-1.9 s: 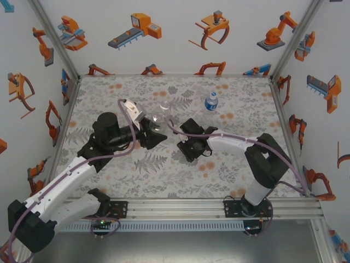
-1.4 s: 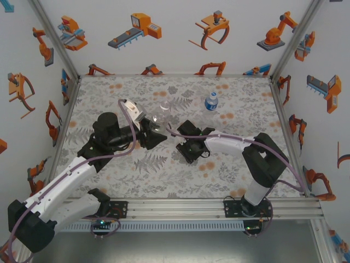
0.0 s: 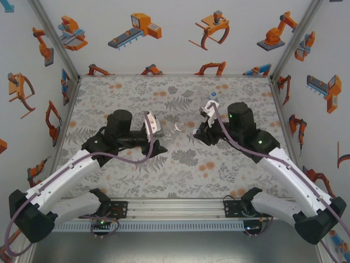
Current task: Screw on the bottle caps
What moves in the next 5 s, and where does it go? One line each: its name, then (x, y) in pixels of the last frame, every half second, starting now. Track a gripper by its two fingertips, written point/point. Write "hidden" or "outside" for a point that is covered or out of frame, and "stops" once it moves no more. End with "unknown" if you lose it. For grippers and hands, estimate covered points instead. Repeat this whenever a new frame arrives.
clear plastic bottle: (165, 131) (168, 142) (169, 147) (169, 149) (168, 150) (167, 150) (166, 150) (168, 149) stops
blue and white bottle cap: (196, 132) (194, 138) (191, 142) (189, 145) (187, 147) (185, 146) (183, 147) (185, 146) stops
robot's left gripper: (167, 133)/(170, 145) (170, 139)/(171, 153) (171, 142)/(172, 156) (173, 144)/(173, 157) (172, 146)/(172, 160) (170, 145)/(171, 158) (169, 146)/(170, 158) (173, 141)/(174, 154) (175, 142)/(175, 155) (175, 145)/(174, 158) (175, 145)/(174, 159)
robot's right gripper: (192, 129)/(196, 123) (190, 139)/(192, 131) (187, 143)/(188, 135) (185, 146)/(186, 138) (184, 151)/(183, 142) (180, 140)/(183, 135) (184, 135)/(189, 138) (185, 129)/(193, 135) (188, 125)/(196, 118) (189, 150)/(188, 135) (187, 152)/(186, 140)

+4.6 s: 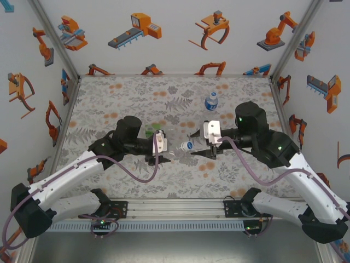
robot's right gripper: (189, 151)/(188, 136) (186, 152)/(185, 140) (184, 150)/(183, 139) (184, 149)/(183, 140) (186, 132)/(190, 130) (190, 131)/(195, 134) (187, 129)/(194, 121) (186, 152)/(185, 138) (186, 154)/(185, 143) (184, 153)/(184, 144) (185, 138)/(188, 133)

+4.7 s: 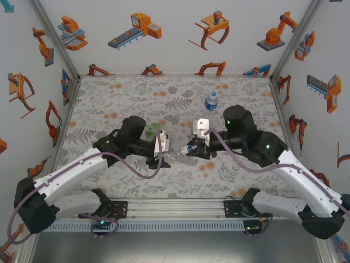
clear plastic bottle: (169, 153) (171, 148) (174, 143) (173, 144) (172, 147) (171, 149) (171, 149) (171, 148) (172, 144) (172, 143) (172, 146)
blue and white bottle cap: (187, 150) (189, 143) (191, 140) (192, 141) (190, 144) (189, 146) (189, 146) (189, 144) (189, 139) (191, 138) (192, 143)
robot's left gripper: (176, 151)/(175, 164) (178, 143)/(178, 156) (180, 141)/(180, 154) (182, 140)/(181, 153) (178, 145)/(177, 159) (178, 146)/(176, 159) (178, 146)/(176, 160) (178, 146)/(176, 160) (179, 140)/(179, 153) (180, 137)/(181, 150) (181, 144)/(180, 157)
robot's right gripper: (183, 151)/(183, 142) (190, 131)/(195, 131) (194, 128)/(200, 131) (189, 119)/(196, 115) (185, 148)/(185, 133) (187, 153)/(186, 140) (186, 151)/(185, 140) (186, 148)/(186, 139) (189, 128)/(194, 127) (194, 124)/(200, 126) (186, 136)/(191, 126)

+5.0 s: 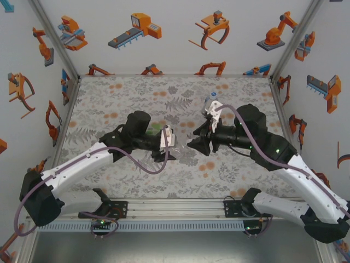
clear plastic bottle: (172, 146) (170, 152) (170, 153) (169, 153) (169, 150) (170, 146) (171, 142) (168, 148) (167, 151) stops
blue and white bottle cap: (192, 143) (189, 149) (188, 149) (187, 149) (187, 147) (188, 142) (189, 137) (185, 144) (184, 148) stops
robot's left gripper: (181, 143)/(180, 156) (179, 150)/(176, 163) (178, 151)/(176, 164) (178, 151)/(175, 165) (178, 146)/(177, 159) (175, 138)/(177, 150) (177, 136)/(179, 149) (176, 144)/(176, 158) (175, 148)/(174, 162) stops
robot's right gripper: (186, 136)/(191, 126) (188, 154)/(187, 138) (186, 156)/(184, 144) (185, 155)/(184, 146) (182, 138)/(185, 132) (188, 123)/(193, 125) (183, 121)/(191, 118) (180, 144)/(181, 129) (183, 153)/(181, 139) (182, 154)/(179, 142) (181, 153)/(179, 144)

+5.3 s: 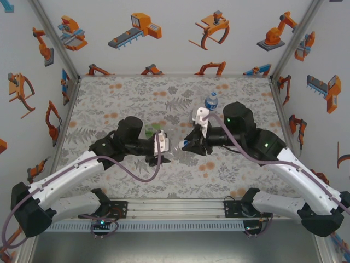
clear plastic bottle: (167, 149) (171, 140) (171, 140) (170, 147) (169, 151) (169, 150) (170, 146) (171, 141) (172, 139) (175, 132) (183, 121)
blue and white bottle cap: (184, 145) (188, 134) (189, 134) (186, 143) (185, 147) (185, 146) (187, 140) (187, 135) hidden hidden hidden
robot's left gripper: (175, 145)/(175, 159) (178, 135)/(180, 148) (178, 135)/(180, 148) (177, 144)/(177, 157) (177, 148)/(176, 161) (177, 149)/(176, 162) (179, 143)/(180, 156) (179, 138)/(180, 150) (178, 136)/(180, 148) (177, 127)/(183, 147) (157, 118)/(168, 137)
robot's right gripper: (180, 142)/(181, 135) (190, 121)/(196, 123) (184, 122)/(192, 119) (185, 148)/(186, 131) (183, 152)/(181, 141) (180, 148)/(180, 140) (186, 128)/(191, 126) (186, 122)/(192, 123) (186, 120)/(192, 122) (185, 114)/(191, 115) (190, 98)/(196, 98)

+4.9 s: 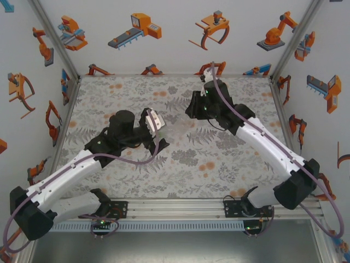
clear plastic bottle: (182, 123) (190, 111) stops
green-labelled clear bottle: (159, 130) (159, 130) (159, 130) (159, 130) (159, 130) (159, 130) (159, 130) (159, 130) (158, 131) (164, 130) (176, 129)
robot's left gripper: (163, 119)/(173, 139) (147, 120)/(160, 137) (146, 126)/(159, 141) (145, 126)/(158, 140) (144, 125)/(158, 140) (143, 125)/(157, 139) (139, 123)/(153, 138) (136, 124)/(151, 139) (136, 125)/(151, 139) (135, 125)/(150, 140) (142, 124)/(156, 138)
robot's right gripper: (189, 102)/(196, 102) (187, 90)/(194, 89) (187, 89)/(193, 88) (187, 90)/(194, 88) (186, 88)/(194, 85) (168, 99)/(173, 92) (160, 122)/(161, 110) (157, 131)/(157, 119) (155, 135)/(154, 125) (159, 137)/(158, 128) (176, 139)/(174, 127)

